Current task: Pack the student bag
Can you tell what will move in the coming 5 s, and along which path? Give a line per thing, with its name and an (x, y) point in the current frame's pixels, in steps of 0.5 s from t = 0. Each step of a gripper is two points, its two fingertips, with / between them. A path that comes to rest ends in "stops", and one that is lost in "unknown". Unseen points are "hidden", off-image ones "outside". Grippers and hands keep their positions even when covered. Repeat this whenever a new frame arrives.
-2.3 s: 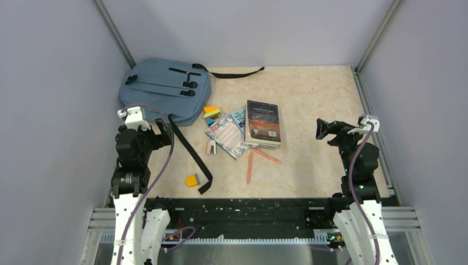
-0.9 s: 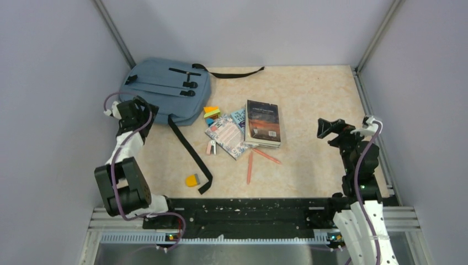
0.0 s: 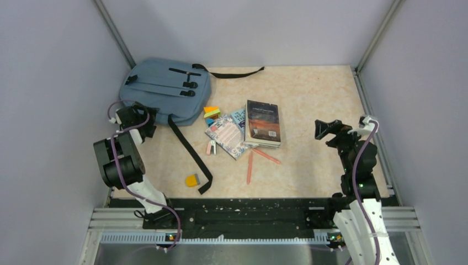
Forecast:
blue backpack: (167, 91) (166, 90) (164, 89) (167, 80) (174, 83) (197, 106) (219, 128) (218, 128) (217, 128) (217, 128) (219, 132)
robot's left gripper: (156, 125)/(158, 109) (157, 116)/(158, 109) (154, 105)/(154, 105) (164, 86)/(164, 86) (161, 83)/(161, 83) (188, 95)/(188, 95) (214, 117)/(231, 129) (203, 111)/(222, 116) (191, 116)/(209, 114) (196, 120)/(213, 117) (208, 132)/(224, 129)
robot's right gripper: (318, 120)/(337, 125) (316, 120)/(335, 126) (315, 121)/(333, 126) (314, 121)/(331, 126) (311, 122)/(329, 127) (311, 123)/(328, 127) (309, 124)/(327, 129) (301, 122)/(318, 125) (263, 120)/(279, 117) (248, 122)/(255, 120) (257, 134)/(261, 133)

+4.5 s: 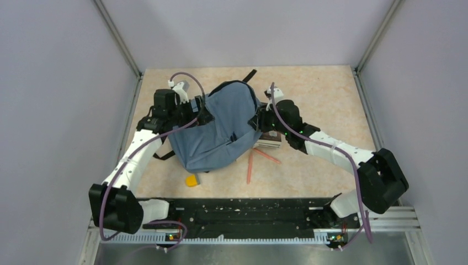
robot's left gripper: (198, 121)/(214, 118) (208, 132)/(224, 130) (217, 136)/(226, 135) (222, 137)/(222, 137) stops
robot's right gripper: (248, 122)/(254, 120) (257, 134)/(261, 133) (258, 135)/(262, 133) (260, 132)/(275, 128) (244, 127)/(253, 122) (234, 143)/(240, 139) (236, 143)/(242, 140) (235, 144)/(239, 142) (238, 142)/(240, 141) (236, 142)/(244, 138) (238, 140)/(245, 137)

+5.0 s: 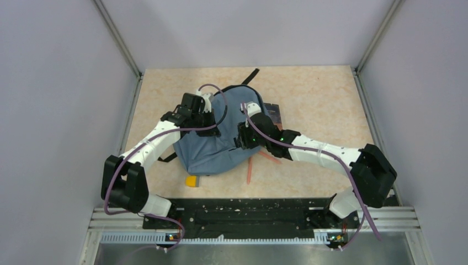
robot's right gripper: (238, 140)/(245, 137) (239, 142)/(245, 139) (236, 144)/(241, 141) (241, 142)/(241, 142) (246, 136)/(246, 136) (253, 131)/(253, 131) (260, 125)/(260, 125) (268, 113)/(268, 113) (245, 128)/(254, 119) (245, 136)/(252, 126) (247, 133)/(253, 126)

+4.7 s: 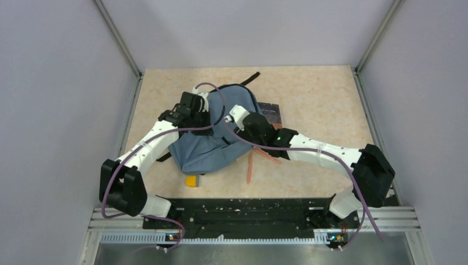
dark book with sunset cover: (265, 122) (265, 121) (266, 121) (267, 120) (270, 119) (271, 118) stops
robot's left gripper: (212, 133)/(212, 133) (212, 132)/(212, 132) (210, 131)/(210, 131) (208, 130)/(208, 130) (197, 123)/(216, 126) (226, 137)/(242, 147) (236, 129)/(253, 138) (241, 130)/(250, 134) (246, 132)/(246, 132) (230, 132)/(240, 136) (210, 139)/(226, 143)
robot's right gripper: (248, 133)/(255, 125) (250, 130)/(250, 129) (256, 123)/(256, 123) (260, 113)/(260, 113) (250, 112)/(250, 112) (251, 116)/(251, 116) (252, 115)/(252, 115) (257, 115)/(259, 114) (256, 124)/(264, 117) (249, 126)/(257, 115) (237, 124)/(243, 111)

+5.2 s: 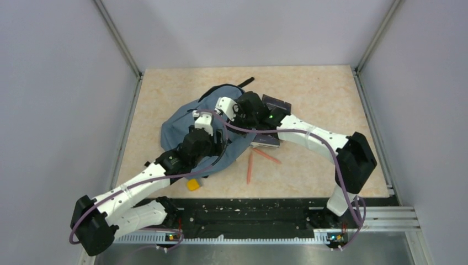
blue backpack: (208, 131) (209, 131) (209, 132) (210, 134) (211, 136) (210, 136) (207, 136) (203, 136) (199, 138) (200, 141) (200, 144)
robot's left gripper: (207, 139)/(224, 142) (203, 138)/(220, 139) (215, 138)/(231, 143) (237, 129)/(251, 137) (248, 132)/(251, 134) (247, 133)/(247, 133) (237, 136)/(237, 136) (225, 137)/(225, 137) (211, 143)/(211, 143) (214, 137)/(229, 142) (230, 130)/(245, 134)
robot's right gripper: (235, 129)/(240, 116) (244, 124)/(244, 123) (248, 119)/(248, 119) (246, 119)/(246, 119) (245, 119)/(245, 119) (248, 117)/(248, 117) (254, 110)/(254, 110) (250, 104)/(250, 104) (248, 103)/(248, 103) (247, 115)/(247, 115) (245, 118)/(245, 118)

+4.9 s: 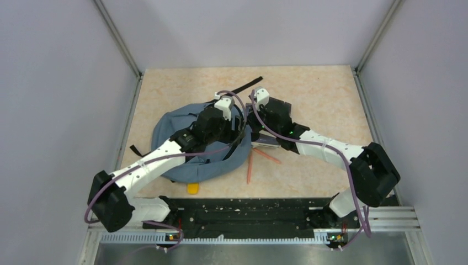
blue backpack: (200, 143) (201, 144) (202, 146) (198, 149) (195, 155) (195, 159) stops
robot's left gripper: (229, 130)/(244, 134) (240, 132)/(243, 133) (238, 133)/(238, 133) (219, 138)/(219, 138) (215, 149)/(216, 150) (221, 145)/(234, 153) (230, 147)/(246, 152) (240, 153)/(241, 154) stops
robot's right gripper: (245, 119)/(245, 118) (246, 118)/(246, 118) (248, 115)/(248, 115) (244, 110)/(244, 110) (242, 112)/(242, 112) (245, 121)/(246, 121) (247, 126)/(251, 124) (241, 142)/(248, 142) (239, 137)/(247, 139) (238, 138)/(244, 141) (241, 142)/(247, 145)

